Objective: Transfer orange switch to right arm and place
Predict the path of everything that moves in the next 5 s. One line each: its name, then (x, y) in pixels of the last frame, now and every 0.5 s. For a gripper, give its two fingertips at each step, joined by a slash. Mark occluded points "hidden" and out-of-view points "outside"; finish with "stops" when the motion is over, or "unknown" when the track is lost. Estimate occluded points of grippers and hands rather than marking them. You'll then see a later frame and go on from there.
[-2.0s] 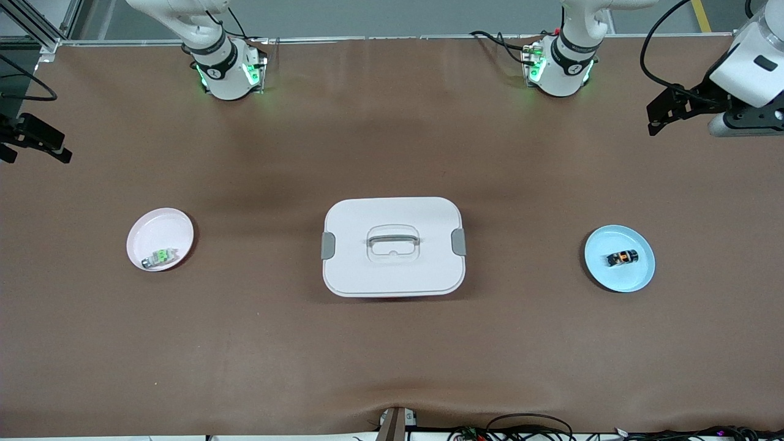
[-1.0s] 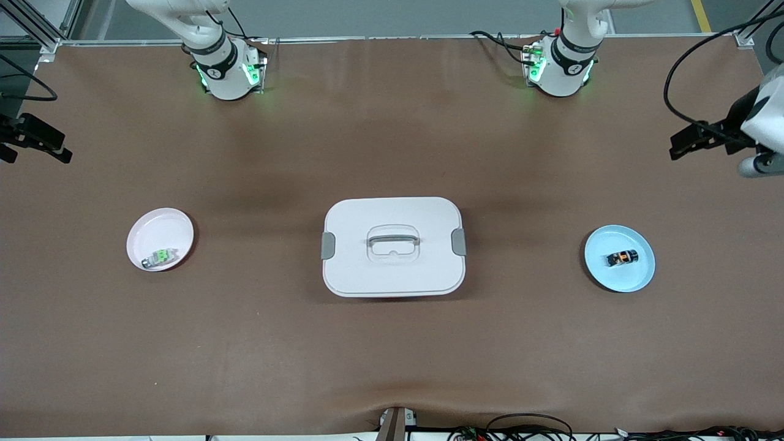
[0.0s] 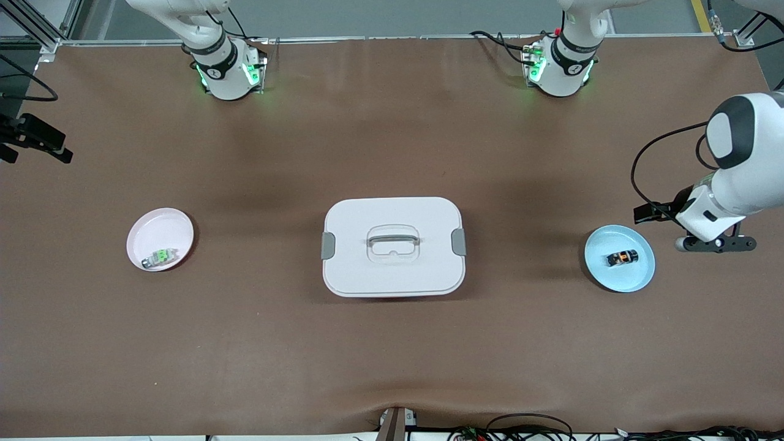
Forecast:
orange and black switch: (622, 257) (622, 257) (622, 257) (622, 257) (622, 257) (622, 257) (622, 257) (615, 259) (603, 259) (551, 241) (490, 216)
robot's left gripper: (637, 221)/(677, 220) (621, 237)/(657, 237) (613, 251)/(646, 252) (616, 255)/(649, 253) (613, 257)/(645, 254) (610, 259)/(641, 255) (612, 260)/(635, 257) (607, 268)/(630, 264) (595, 259)/(616, 250) (544, 250)/(563, 231) (484, 221)/(501, 198)
robot's right gripper: (18, 158)/(68, 159) (18, 159)/(69, 159) (18, 159)/(69, 159) (18, 159)/(69, 159) (18, 159)/(69, 159) (17, 159)/(68, 159) (19, 158)/(69, 158) (32, 152)/(81, 151) (76, 138)/(125, 135) (174, 102)/(219, 104) (220, 108)/(256, 106)

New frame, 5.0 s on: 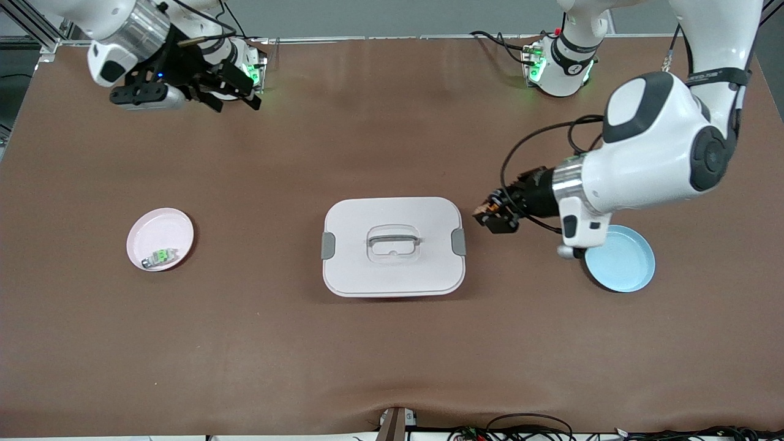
orange and black switch: (486, 214) (430, 179) (389, 159) (371, 154) (369, 152) (369, 151) (369, 149) (370, 150) (364, 153) (301, 139) (208, 135)
robot's left gripper: (480, 219)/(497, 196) (418, 177)/(435, 151) (379, 164)/(396, 139) (362, 157)/(380, 133) (362, 157)/(380, 133) (361, 156)/(379, 132) (361, 157)/(380, 133) (364, 162)/(383, 134) (394, 187)/(415, 153) (461, 227)/(481, 194) (545, 245)/(573, 217)
robot's right gripper: (223, 108)/(258, 106) (293, 105)/(324, 102) (341, 123)/(367, 123) (358, 139)/(385, 141) (361, 148)/(387, 152) (363, 149)/(388, 153) (375, 153)/(386, 155) (377, 155)/(388, 157) (373, 153)/(385, 155) (304, 133)/(319, 132) (194, 135)/(212, 127)

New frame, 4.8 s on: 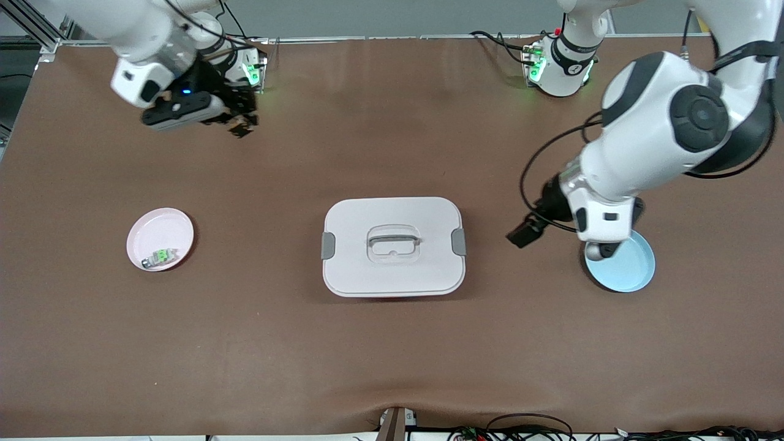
orange and black switch: (243, 129) (150, 146) (128, 173) (111, 199) (127, 213) (142, 226) (148, 227) (154, 228) stops
robot's left gripper: (513, 238)/(538, 208) (572, 242)/(605, 217) (624, 213)/(668, 196) (641, 181)/(692, 173) (644, 163)/(696, 158) (651, 156)/(704, 154) stops
robot's right gripper: (237, 127)/(254, 122) (145, 150)/(161, 139) (118, 181)/(132, 168) (102, 209)/(113, 195) (121, 226)/(129, 212) (139, 234)/(145, 221) (147, 232)/(152, 219) (154, 237)/(158, 224) (158, 238)/(162, 225) (158, 237)/(162, 225) (154, 241)/(162, 217)

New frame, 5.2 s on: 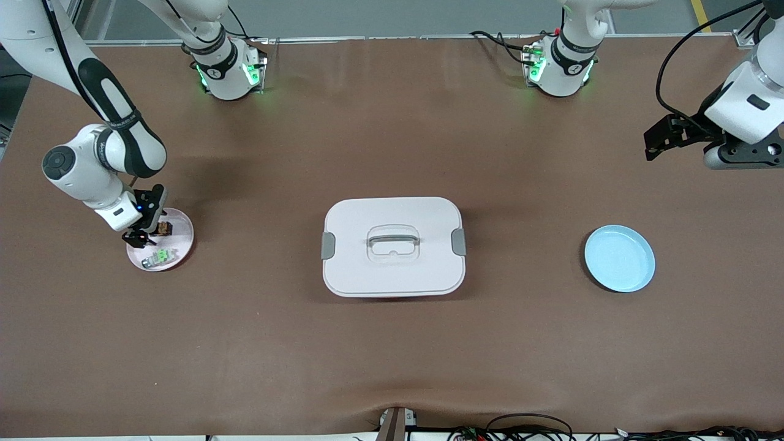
robot's right gripper: (152, 243)/(161, 215) (143, 247)/(157, 219) (133, 248)/(157, 224) (126, 244)/(159, 229) (123, 240)/(158, 236) (105, 249)/(143, 245) (99, 237)/(137, 232) (70, 225)/(112, 220) (36, 213)/(85, 208) (37, 202)/(86, 201) (33, 197)/(82, 197)

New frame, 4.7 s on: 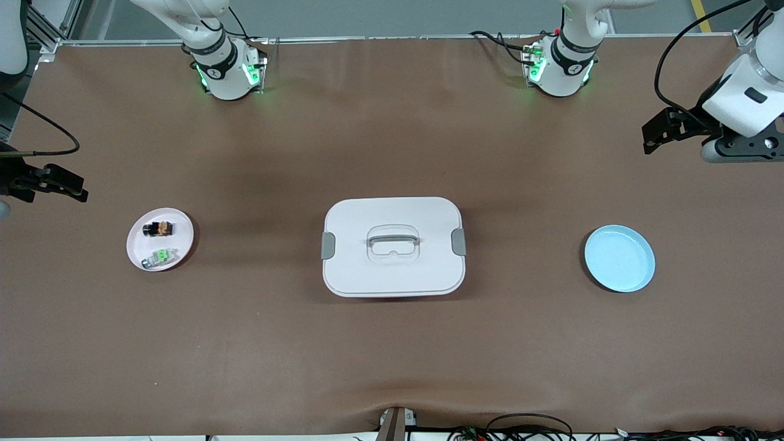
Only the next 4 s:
robot's right gripper: (35, 198)/(84, 198) (32, 197)/(81, 197) (30, 196)/(79, 197) (29, 196)/(79, 197) (29, 193)/(77, 194) (20, 170)/(71, 171) (11, 159)/(63, 159) stops

